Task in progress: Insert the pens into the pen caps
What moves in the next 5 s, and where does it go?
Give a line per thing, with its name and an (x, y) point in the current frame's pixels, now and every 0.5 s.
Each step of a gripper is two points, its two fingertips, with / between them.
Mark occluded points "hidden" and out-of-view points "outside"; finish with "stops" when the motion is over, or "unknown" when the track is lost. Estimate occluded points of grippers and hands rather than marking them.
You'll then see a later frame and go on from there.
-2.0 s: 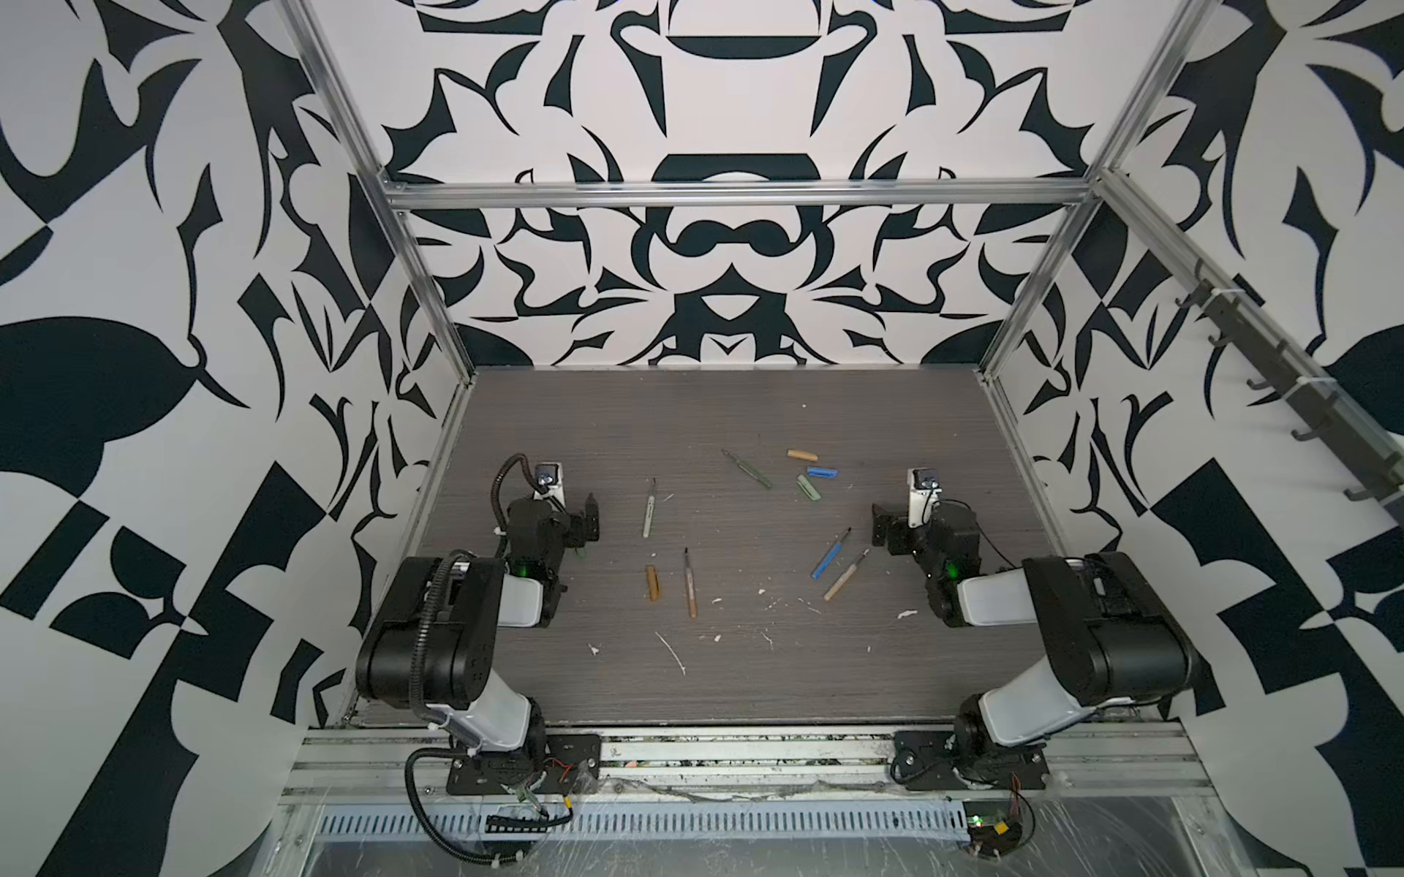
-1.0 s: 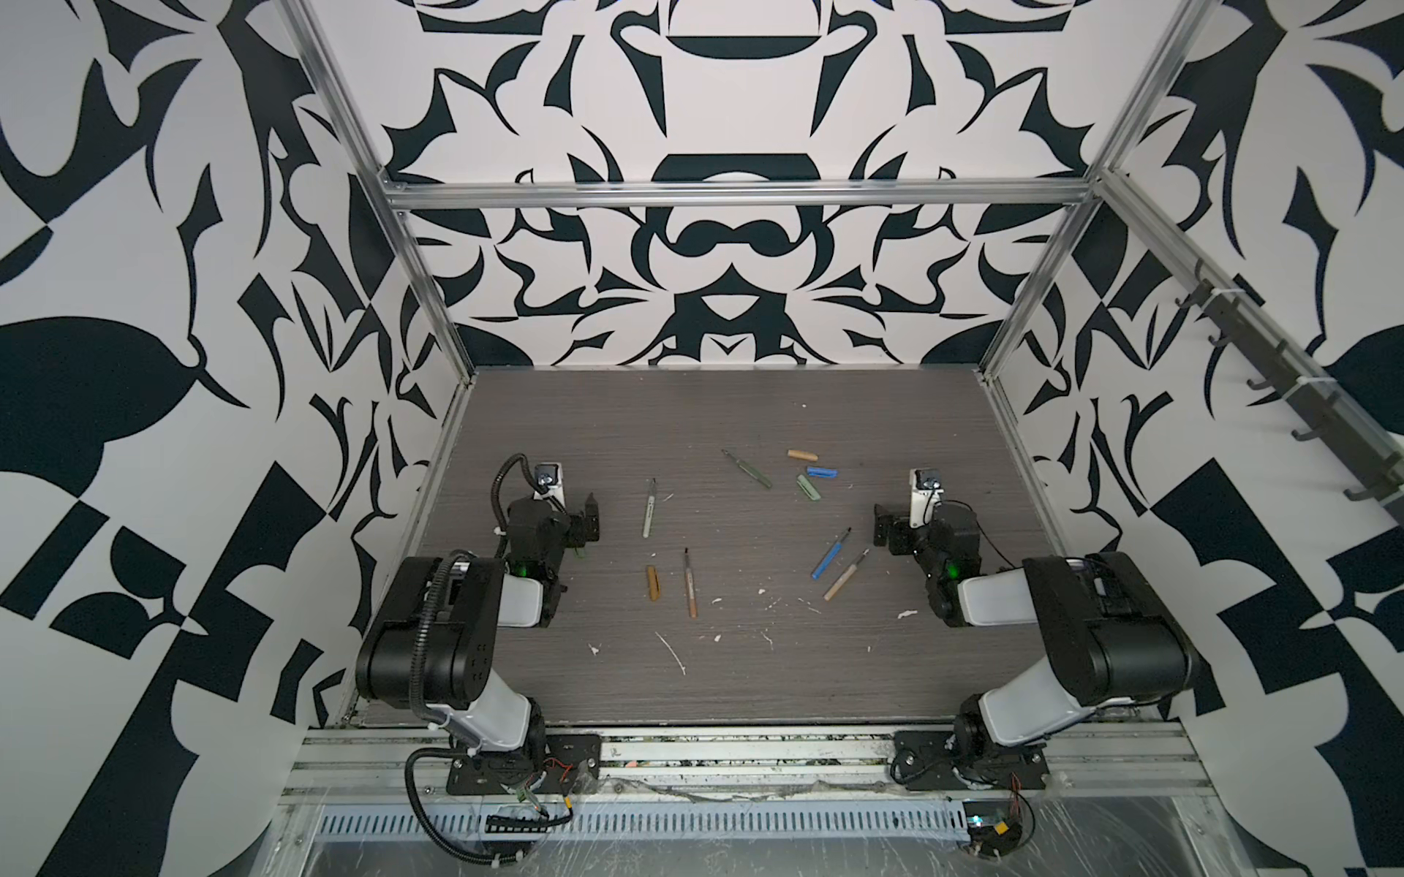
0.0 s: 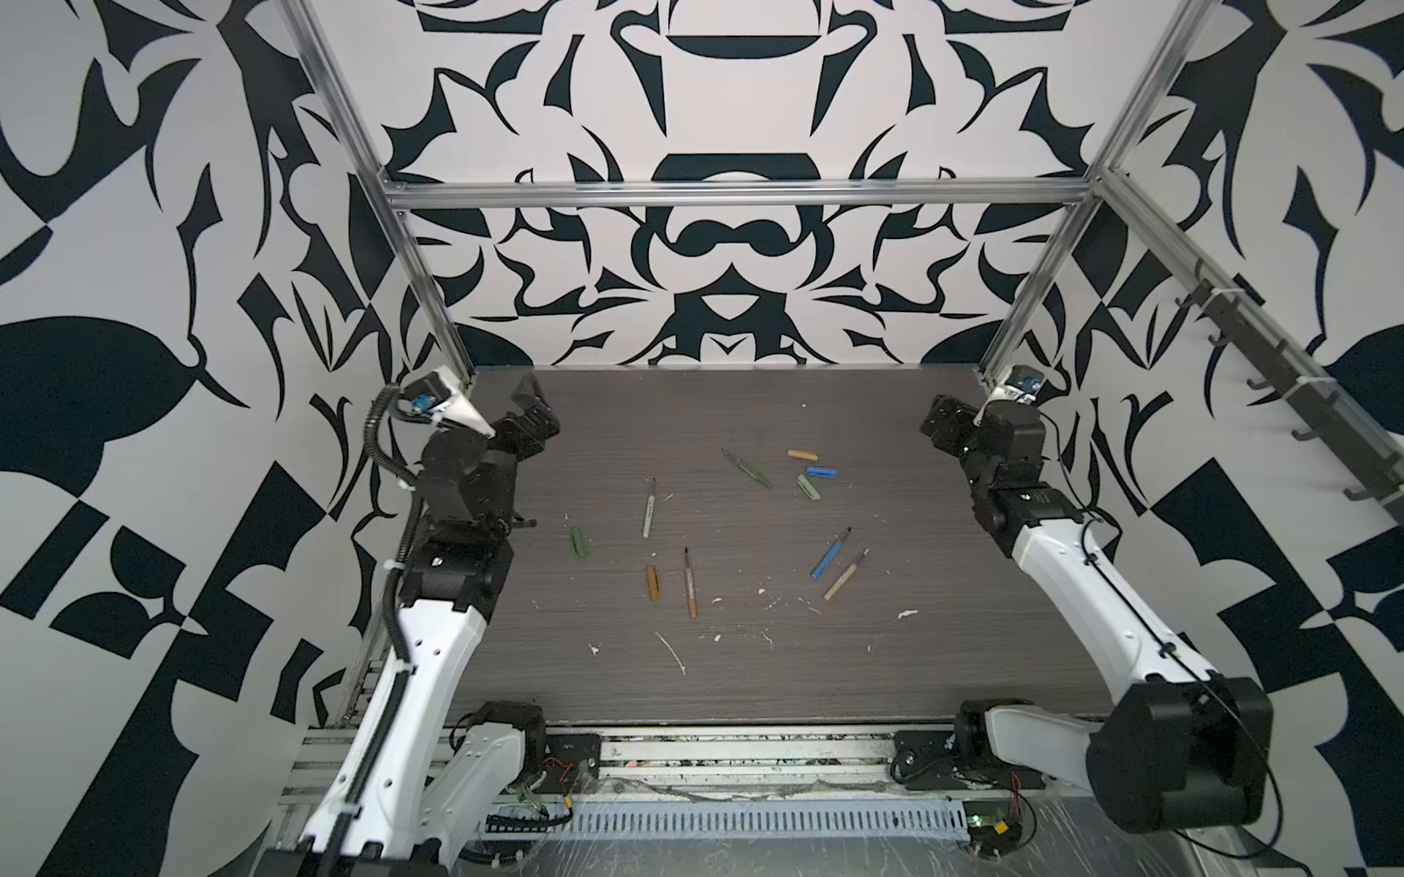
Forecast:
tan pen: (689, 581) (689, 581) (689, 581) (689, 581) (689, 581) (689, 581) (691, 583) (693, 583) (729, 554) (772, 512) (784, 472)
robot's left gripper: (477, 408)/(536, 379) (524, 410)/(562, 381) (616, 448)/(653, 428) (610, 464)/(647, 440) (592, 454)/(631, 429) (595, 455)/(633, 430) (595, 454)/(633, 429) (597, 456)/(635, 431) (611, 456)/(651, 431) (687, 448)/(708, 440) (750, 486)/(765, 494)
robot's right gripper: (938, 400)/(987, 423) (912, 481)/(927, 489) (833, 515)/(838, 515) (724, 547)/(733, 546) (688, 561)/(700, 559) (684, 566)/(696, 564) (686, 569)/(694, 568) (683, 567)/(689, 566) (708, 550)/(713, 549) (778, 481)/(782, 482) (787, 450)/(791, 451)

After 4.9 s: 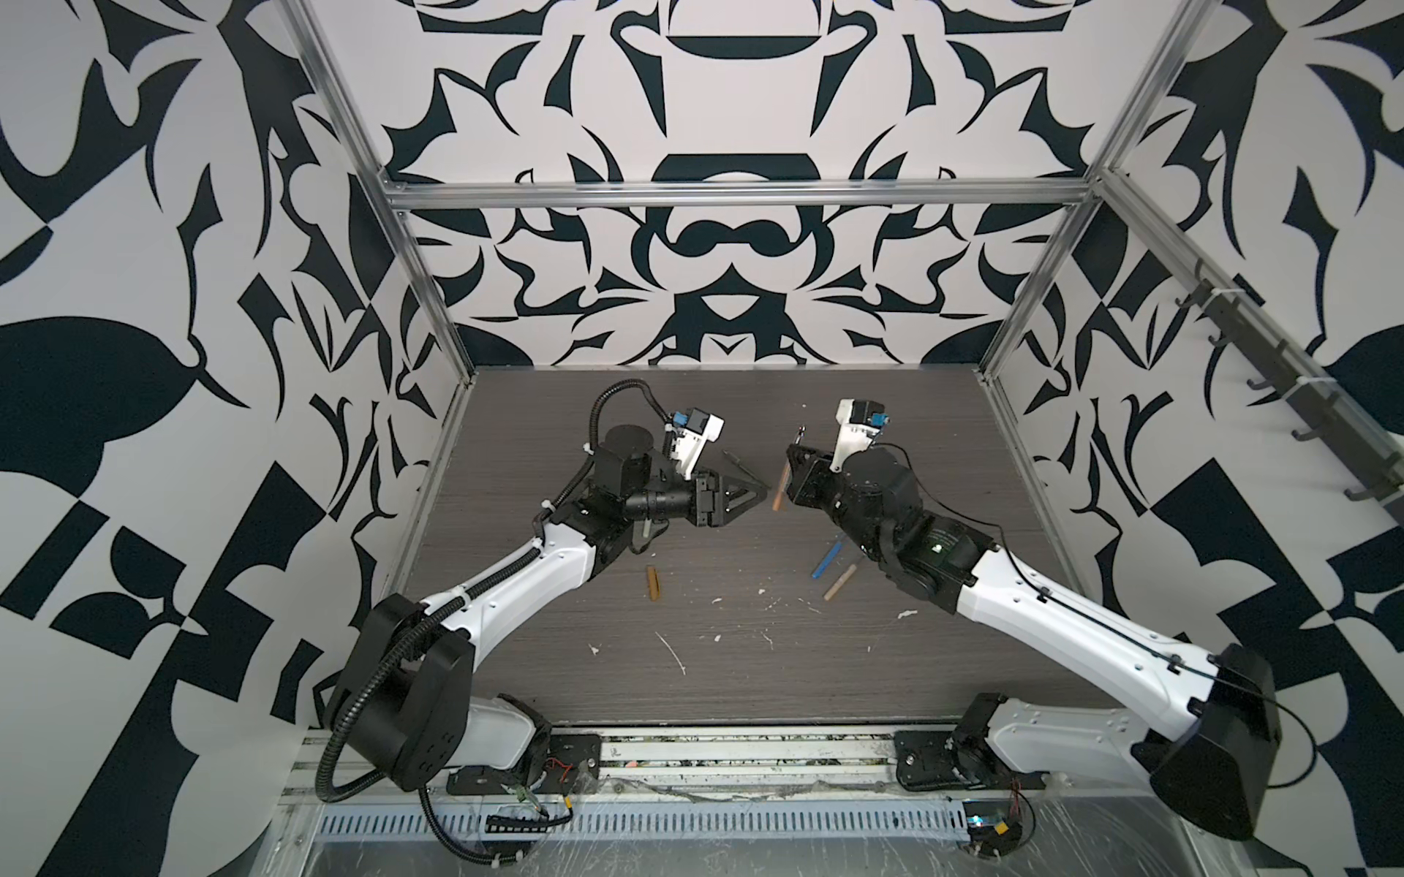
tan pen: (788, 471) (768, 476) (761, 479) (739, 468) (659, 429) (637, 421) stops
robot's left gripper: (748, 486)/(765, 493) (758, 491)/(769, 498) (763, 495)/(768, 498) (755, 488)/(758, 489) (656, 426)/(662, 428) stops
robot's right gripper: (790, 449)/(794, 450) (770, 454)/(774, 455) (757, 461)/(761, 462) (750, 465)/(763, 466) (735, 519)/(745, 518) (655, 583)/(667, 580) (648, 586)/(661, 582) (661, 577)/(670, 574) (733, 568)/(742, 563) (752, 571)/(772, 560) (759, 572)/(777, 562)

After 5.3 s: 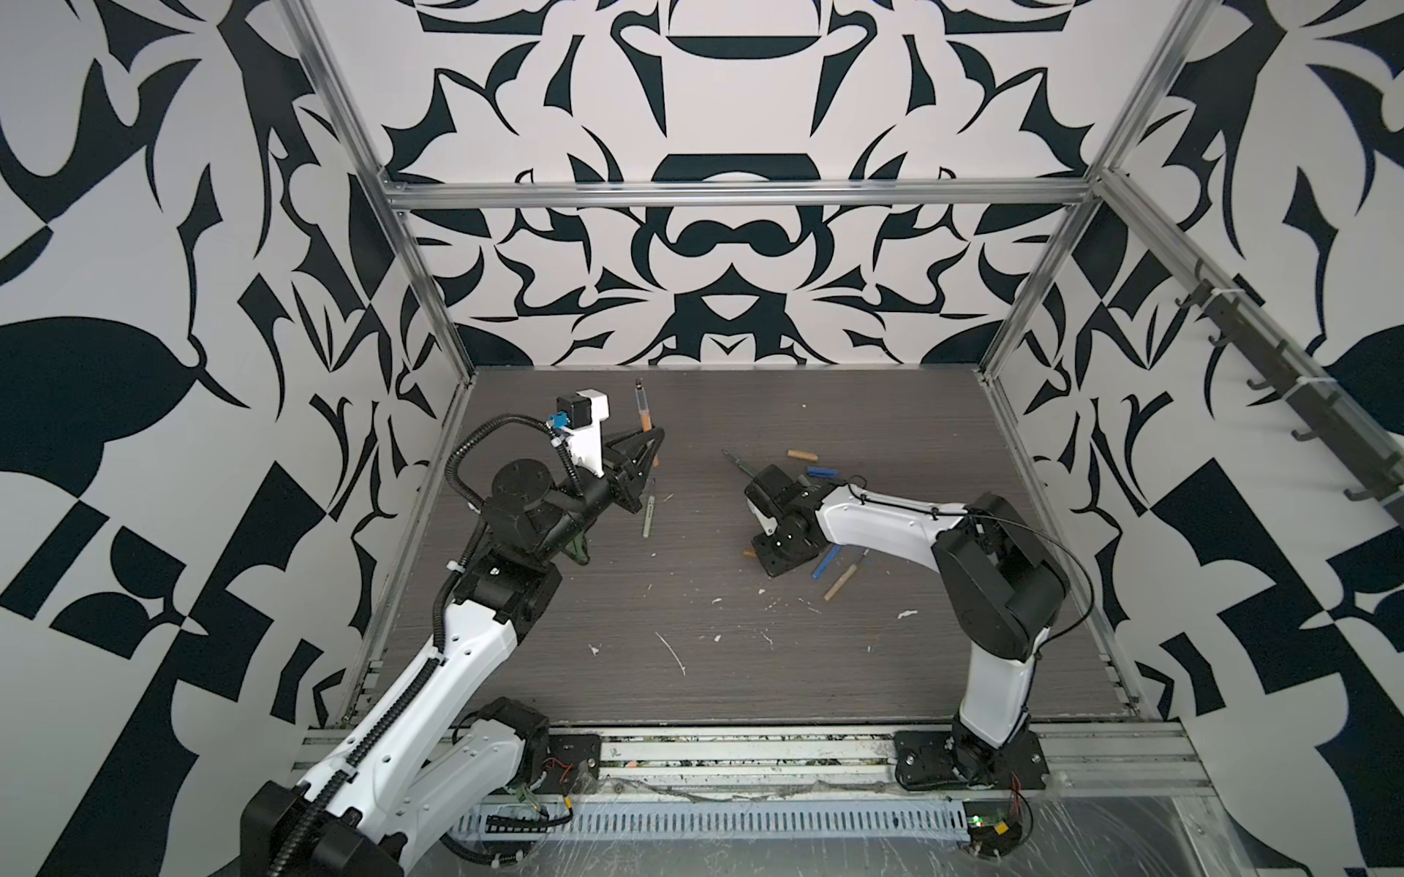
tan pen: (647, 423) (650, 424) (654, 427) (657, 430) (659, 432) (660, 432) (660, 432) (660, 432) (677, 441) (722, 471) (748, 492)
orange-brown pen cap: (757, 550) (758, 550) (759, 550) (760, 552) (763, 555) (763, 555) (763, 555) (762, 555) hidden (818, 428) (806, 422)
robot's left gripper: (656, 429)/(662, 431) (656, 429)/(662, 431) (662, 433)/(668, 436) (666, 436)/(672, 438) (668, 437)/(673, 439) (669, 437)/(675, 440) (669, 437)/(675, 440) (670, 438)/(675, 440) (673, 439)/(679, 442) (741, 485)/(745, 490) (755, 500)/(759, 504)
robot's right gripper: (769, 564)/(787, 555) (772, 543)/(788, 537) (762, 525)/(781, 526) (758, 541)/(773, 544) (753, 541)/(765, 544) (757, 544)/(768, 543) (755, 548)/(763, 547) (752, 549)/(762, 548) (757, 549)/(763, 548) (794, 443)/(800, 443) (804, 411)/(810, 411)

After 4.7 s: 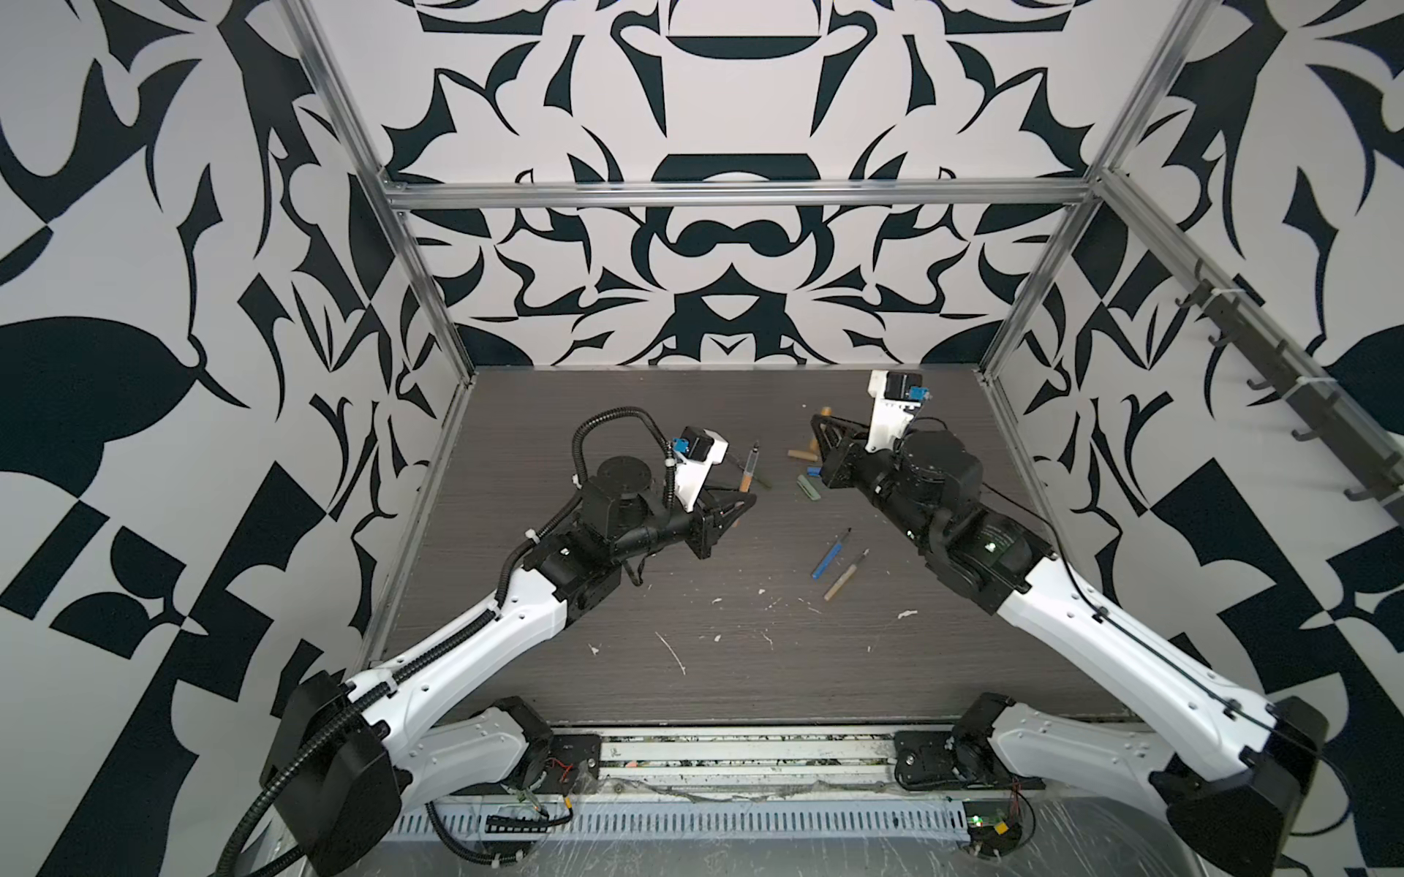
tan pen: (744, 487) (750, 496) (752, 493) (752, 493) (752, 493) (748, 491) (738, 487) (728, 482) (733, 460) stops
orange-brown pen cap: (818, 428) (798, 419) (774, 428) (774, 430) (769, 440) (757, 452) (745, 448) (735, 445) (743, 423) (749, 427) (749, 435)
robot's left gripper: (749, 494)/(754, 498) (757, 503)/(761, 507) (759, 505)/(763, 509) (760, 506)/(764, 510) (760, 506)/(764, 510) (758, 502)/(762, 506) (741, 492)/(746, 496) (737, 484)/(742, 488) (743, 438)/(748, 443) (741, 465)/(747, 470) (744, 467)/(749, 472)
robot's right gripper: (813, 419)/(819, 419) (794, 408)/(798, 407) (769, 418)/(773, 417) (771, 418)/(775, 416) (766, 426)/(770, 425) (754, 447)/(758, 446) (739, 480)/(748, 476) (758, 492)/(774, 482) (786, 503)/(804, 493) (792, 452)/(808, 446) (742, 421)/(763, 411)

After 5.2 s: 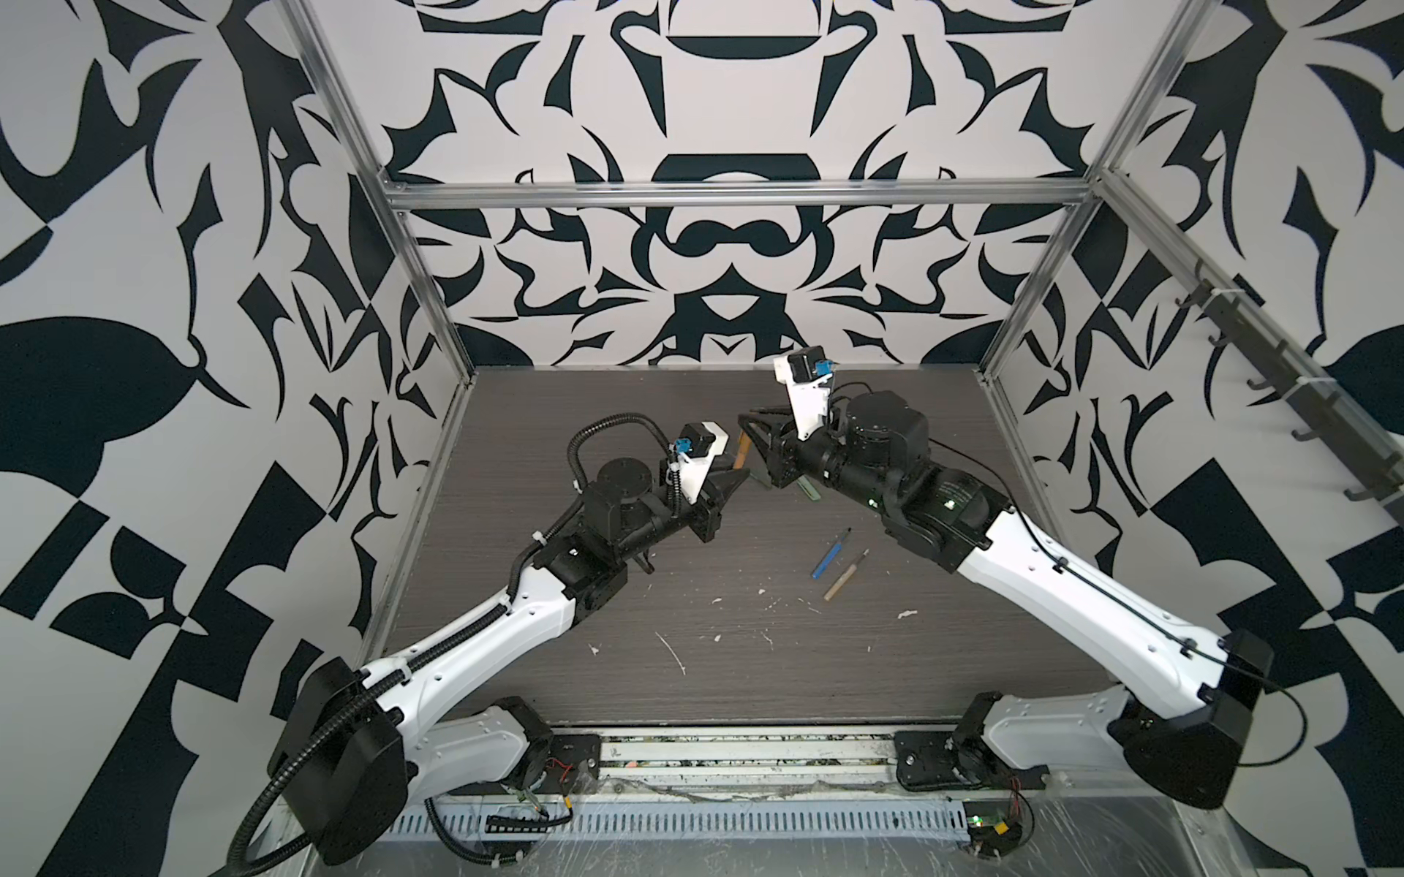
tan pen: (737, 467) (739, 474) (745, 477) (750, 477) (752, 480) (743, 471) (718, 467) (694, 481) (691, 471) hidden (693, 463)
orange-brown pen cap: (748, 436) (746, 445) (751, 448) (757, 450) (757, 455) (743, 441) (716, 433) (690, 447) (692, 435) (701, 431) hidden
robot's left gripper: (744, 468)/(749, 473) (744, 470)/(749, 475) (748, 476)/(753, 481) (756, 472)/(761, 476) (755, 476)/(760, 479) (752, 482)/(757, 485) (720, 470)/(725, 473) (697, 489)/(702, 491) (697, 470)/(702, 471) (694, 479)/(700, 479) (696, 467)/(702, 467)
robot's right gripper: (738, 419)/(747, 414) (738, 424)/(743, 421) (743, 432)/(748, 430) (754, 432)/(759, 429) (751, 443)/(756, 441) (748, 448)/(752, 446) (751, 467)/(769, 459) (815, 525)/(834, 517) (842, 509)/(863, 507) (830, 493)/(850, 492) (848, 518)/(866, 520)

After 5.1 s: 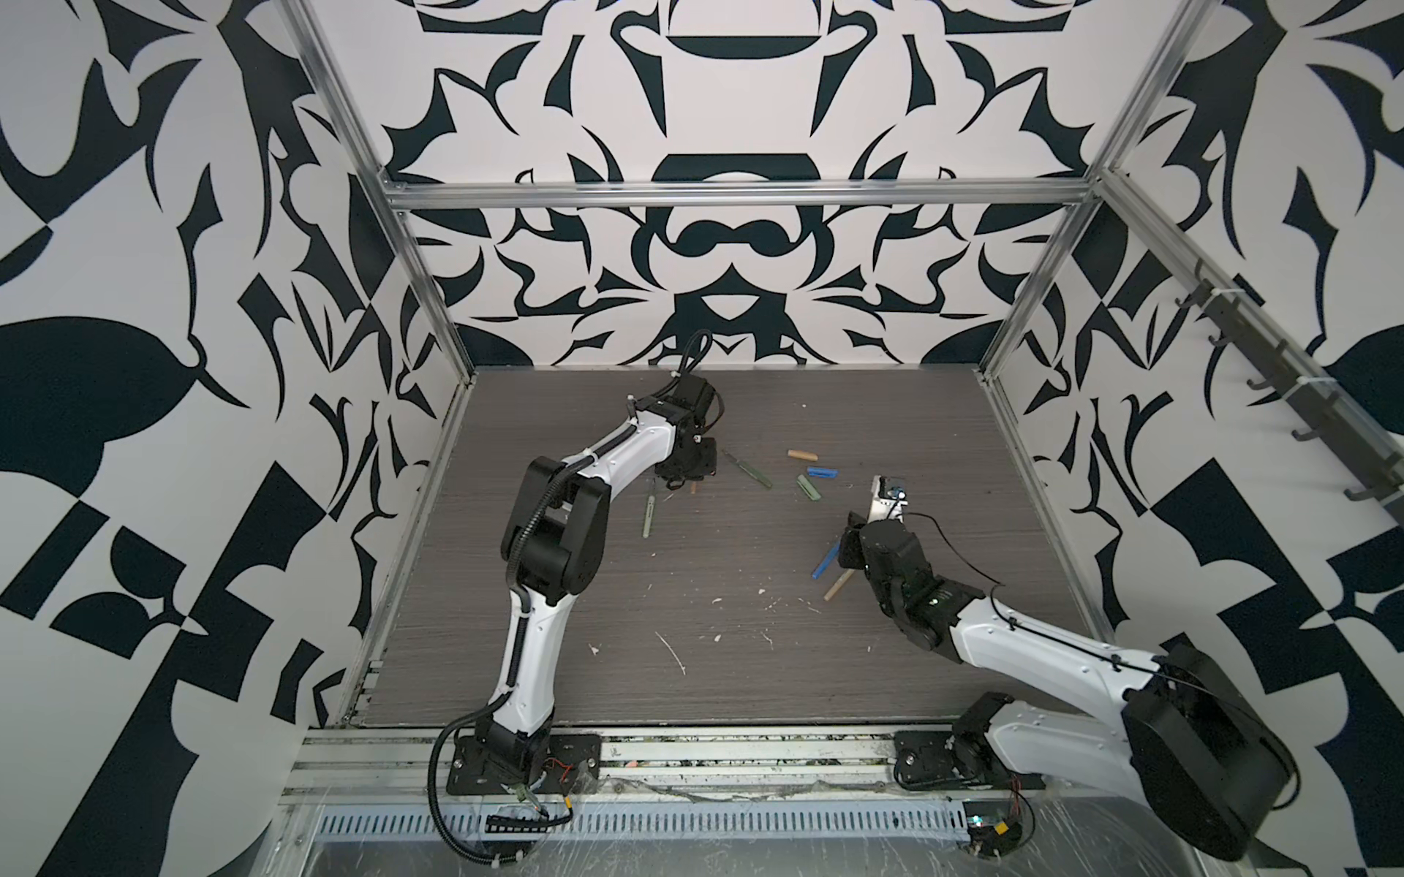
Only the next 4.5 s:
pale green pen: (649, 509) (649, 509) (649, 509) (649, 509) (649, 509) (649, 509) (648, 510) (670, 514) (701, 519) (719, 524)
robot's left gripper: (693, 472)/(699, 472) (686, 481)/(691, 481) (683, 480)/(696, 479) (648, 463)/(669, 464) (639, 513)/(656, 513) (640, 522)/(653, 522) (646, 527)/(650, 528) (667, 526)/(672, 527) (696, 547)/(700, 550) (719, 544)/(723, 546)
robot's right gripper: (850, 516)/(867, 517) (852, 514)/(869, 516) (853, 511)/(870, 514) (852, 511)/(868, 514) (848, 515)/(862, 517) (847, 515)/(861, 517) (847, 516)/(861, 518) (817, 498)/(829, 499) (768, 496)/(784, 490) (717, 492)/(732, 487)

